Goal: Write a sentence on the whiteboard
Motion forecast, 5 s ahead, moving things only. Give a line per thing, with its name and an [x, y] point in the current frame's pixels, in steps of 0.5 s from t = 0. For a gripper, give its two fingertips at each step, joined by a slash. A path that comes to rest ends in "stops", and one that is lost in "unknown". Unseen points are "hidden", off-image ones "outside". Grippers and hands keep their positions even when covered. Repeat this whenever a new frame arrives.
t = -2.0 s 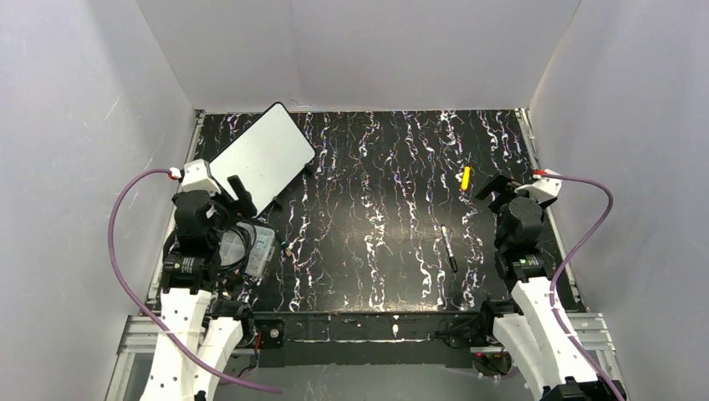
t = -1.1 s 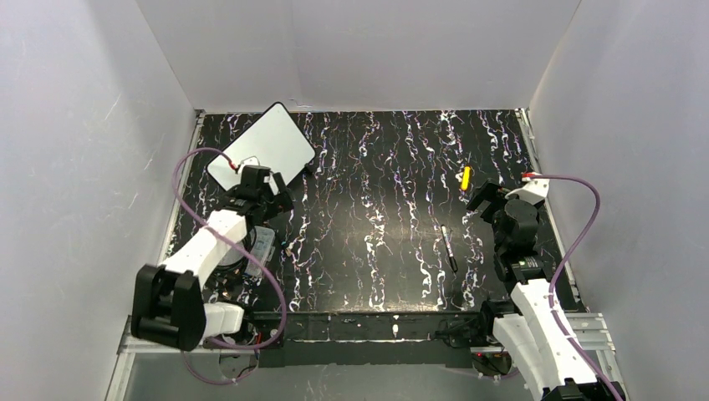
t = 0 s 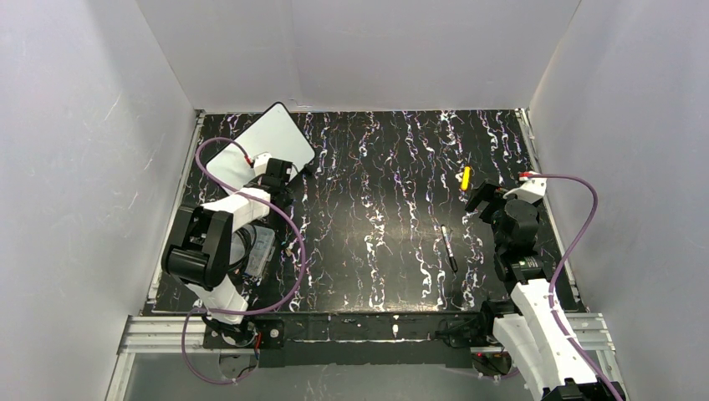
small whiteboard: [261, 161] [267, 156] [286, 168] [318, 181] [341, 188] [347, 191] stops
white marker pen: [448, 246] [448, 246] [448, 246] [448, 246] [448, 246] [448, 246] [448, 246] [448, 246] [436, 235] [415, 214] [399, 197]
black marker cap: [453, 265] [453, 265] [453, 265] [453, 265] [453, 265] [453, 265] [453, 265] [453, 265] [439, 255] [414, 236] [395, 221]
robot's left gripper: [271, 204]/[278, 201] [268, 205]/[273, 203] [284, 216]/[289, 214] [313, 229]/[318, 228] [336, 237]/[340, 236] [331, 246]/[352, 240] [322, 222]/[356, 225] [300, 191]/[332, 202] [305, 198]/[334, 213] [344, 213]/[367, 224] [381, 227]/[401, 234]
robot's right gripper: [474, 189]/[505, 199] [474, 189]/[505, 199] [473, 189]/[504, 199] [472, 191]/[502, 201] [469, 193]/[499, 202] [460, 199]/[489, 206] [442, 225]/[461, 229] [442, 237]/[454, 238] [446, 242]/[448, 242] [421, 211]/[421, 211] [398, 191]/[398, 191]

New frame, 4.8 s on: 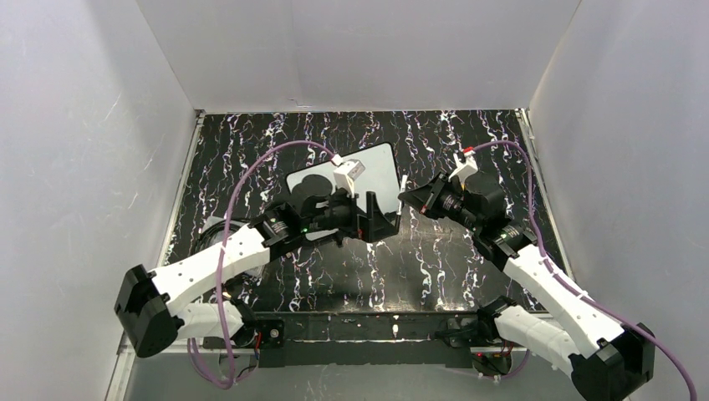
white marker pen: [401, 199] [395, 193] [394, 193] [386, 212] [379, 250] [378, 260] [379, 260] [380, 259] [381, 252] [380, 238] [381, 238]
black marker cap: [398, 223] [390, 217] [389, 217] [373, 231] [358, 263] [355, 272] [356, 273] [356, 271] [354, 262] [350, 244] [350, 243]
robot's left gripper: [375, 222]/[397, 230] [390, 226]/[400, 230] [394, 226]/[397, 227] [380, 236]/[383, 238] [351, 277]/[352, 281] [352, 282]/[353, 286] [353, 282]/[354, 285] [354, 281]/[355, 285] [351, 258]/[358, 276] [360, 243]/[361, 254] [354, 242]/[355, 249]
robot's right gripper: [402, 195]/[402, 195] [394, 187]/[394, 187] [395, 189]/[395, 189] [393, 199]/[410, 203] [388, 223]/[403, 215] [380, 254]/[384, 251] [375, 255]/[377, 253] [373, 259]/[375, 258] [370, 252]/[371, 251] [367, 233]/[368, 232] [372, 234]/[372, 233]

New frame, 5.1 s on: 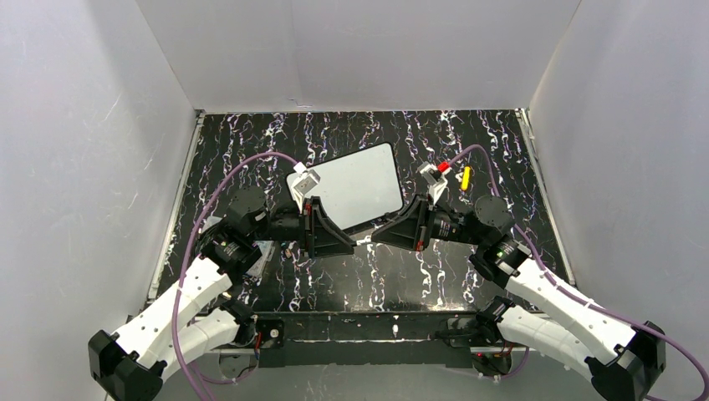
white marker pen: [381, 238] [383, 237] [385, 235] [391, 232] [400, 226] [400, 228] [383, 222] [355, 209] [336, 199] [324, 193] [317, 190]
black marker cap: [350, 244] [345, 245] [338, 248] [330, 250] [333, 260] [333, 265] stops
robot's left gripper: [354, 244]/[355, 248] [352, 248]/[352, 250] [340, 246]/[340, 249] [333, 249]/[334, 252] [334, 262]/[338, 263] [330, 262]/[340, 264] [309, 233]/[334, 238] [273, 187]/[295, 183] [283, 180]/[294, 176] [287, 176]/[293, 174] [288, 176]/[293, 174]
robot's right gripper: [372, 236]/[372, 234] [371, 236]/[371, 235] [381, 232]/[381, 230] [396, 228]/[396, 227] [403, 220]/[405, 219] [402, 225]/[403, 224] [390, 217]/[392, 217] [357, 203]/[359, 202] [323, 191]/[325, 190] [311, 185]/[314, 184] [312, 185]/[314, 183]

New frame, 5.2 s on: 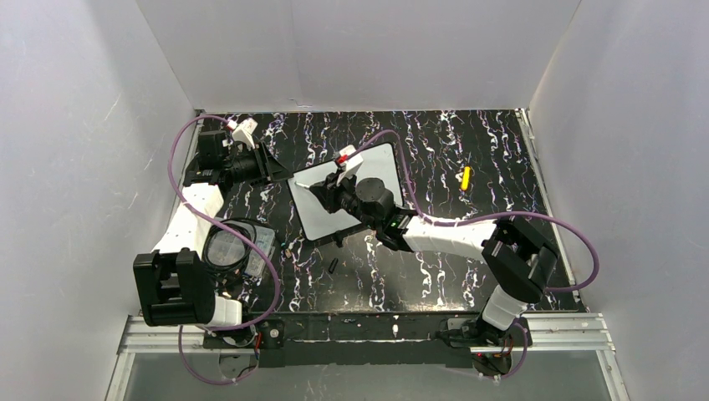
white marker pen: [317, 191] [321, 194] [325, 197] [327, 199] [324, 200] [327, 204] [328, 200] [328, 196] [328, 194] [332, 198] [333, 202]
robot's right gripper: [312, 186]/[314, 184] [315, 199]/[317, 197] [320, 197]/[322, 196] [322, 193]/[325, 192] [319, 192]/[321, 191] [322, 200]/[325, 199] [324, 195]/[326, 194] [321, 192]/[323, 190] [323, 189]/[326, 188] [327, 193]/[329, 192] [331, 198]/[333, 197]

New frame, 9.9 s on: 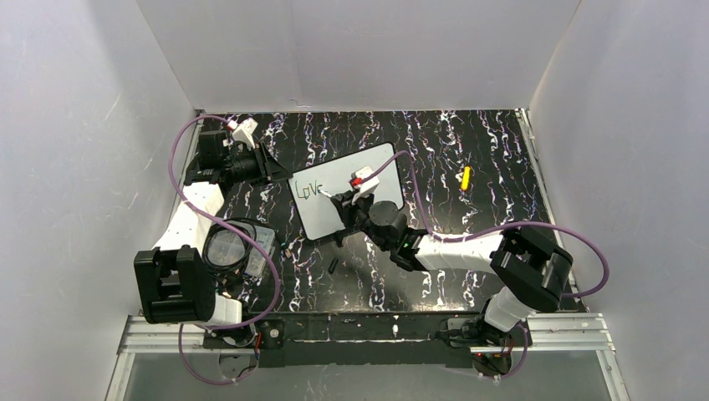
white marker pen: [336, 199] [338, 198] [338, 196] [338, 192] [344, 186] [355, 184] [353, 189] [353, 195] stops
robot's right gripper: [333, 195]/[335, 194] [335, 193]/[337, 192] [335, 191]/[337, 190] [334, 188]/[336, 187] [341, 186]/[343, 185] [351, 180]/[354, 178] [349, 184]/[351, 183] [349, 189]/[352, 187] [350, 188]/[352, 187] [352, 183]/[354, 182] [355, 192]/[357, 191]

